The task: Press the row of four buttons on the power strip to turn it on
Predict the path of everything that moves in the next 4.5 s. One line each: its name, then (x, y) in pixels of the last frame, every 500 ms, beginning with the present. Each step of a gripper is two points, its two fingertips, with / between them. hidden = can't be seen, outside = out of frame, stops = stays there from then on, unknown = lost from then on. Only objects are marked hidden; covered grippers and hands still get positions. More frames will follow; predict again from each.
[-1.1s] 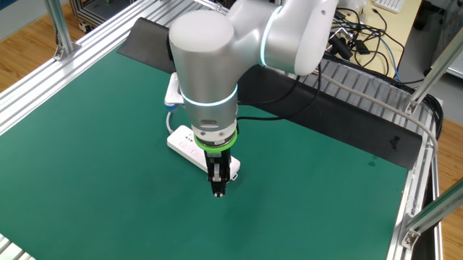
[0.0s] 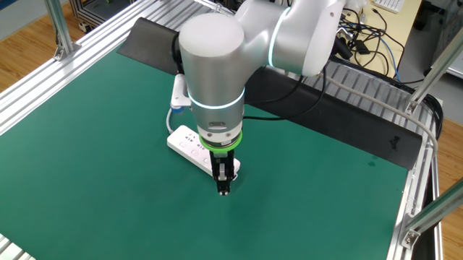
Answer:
gripper: (225, 193)/(225, 173) (223, 194)/(223, 174) (221, 194)/(221, 174) (221, 193)/(222, 174) (224, 194)/(224, 174) (223, 190)/(223, 170) (224, 183)/(222, 163) (221, 172)/(216, 153) (221, 159)/(212, 142) (221, 155)/(209, 141)

